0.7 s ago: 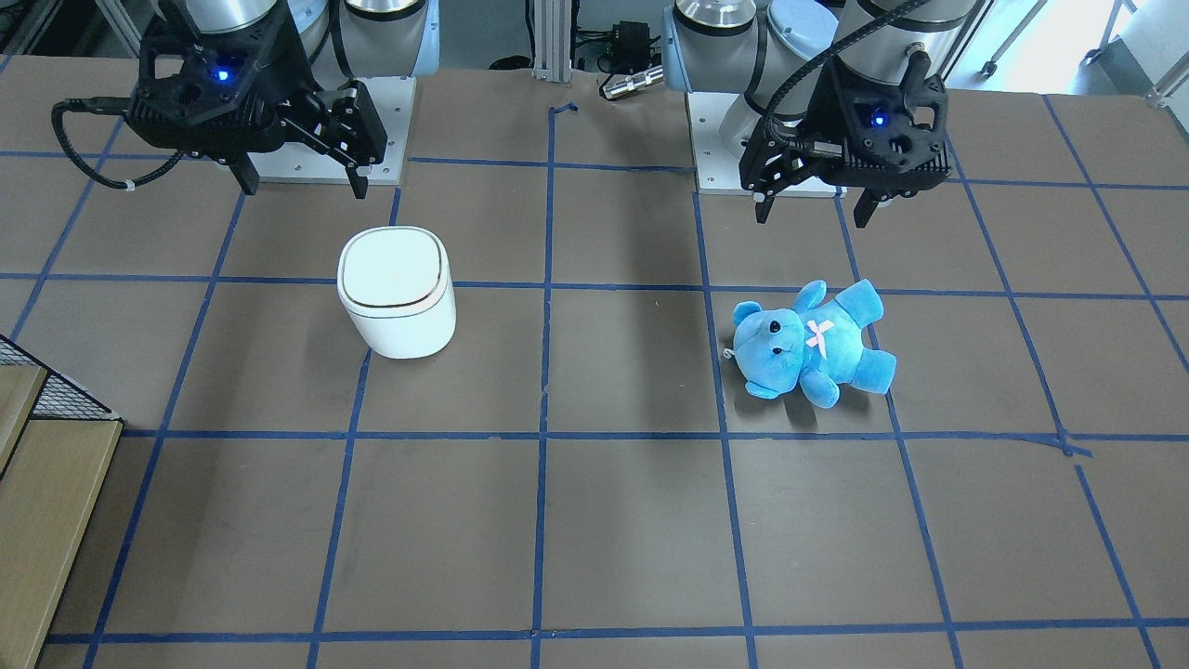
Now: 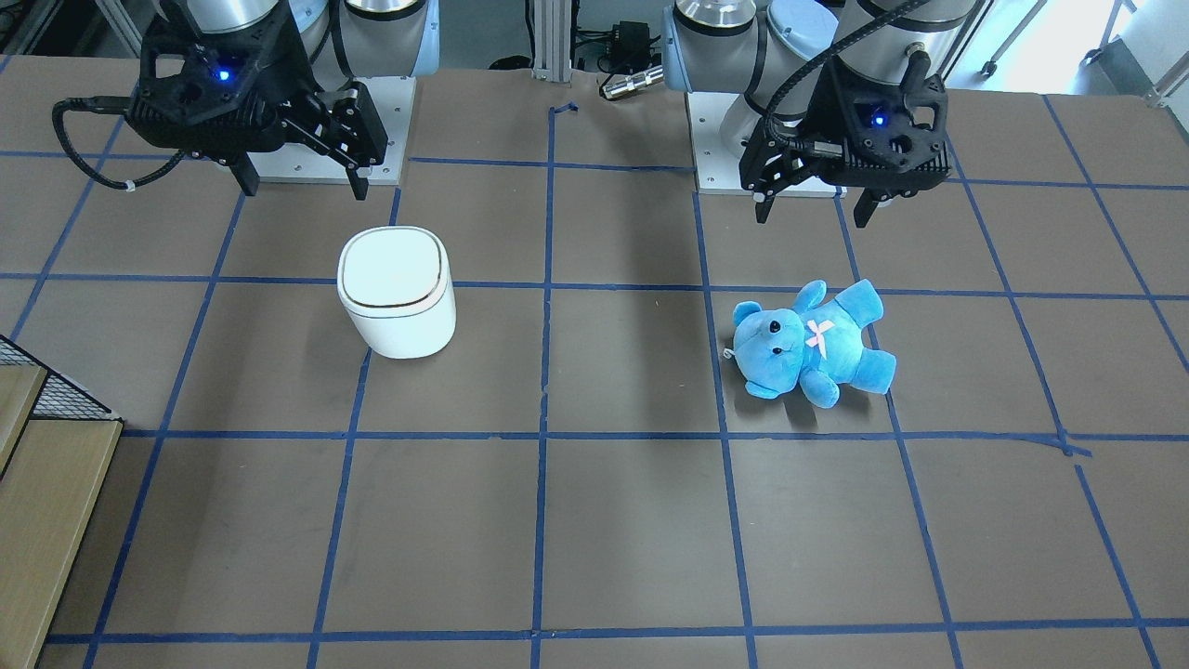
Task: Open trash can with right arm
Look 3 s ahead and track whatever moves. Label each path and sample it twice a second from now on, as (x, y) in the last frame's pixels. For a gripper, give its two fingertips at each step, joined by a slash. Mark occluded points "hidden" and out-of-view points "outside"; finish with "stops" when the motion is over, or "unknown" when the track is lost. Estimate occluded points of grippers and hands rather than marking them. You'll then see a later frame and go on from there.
white trash can lid: (390, 266) (390, 266) (390, 266) (390, 266) (393, 261) (401, 250) (407, 242)
robot's right gripper: (358, 194)/(258, 188) (346, 202)/(272, 196) (329, 215)/(329, 215) (359, 248)/(359, 248) (373, 263)/(373, 263) (373, 254)/(357, 253) (363, 180)/(277, 173)

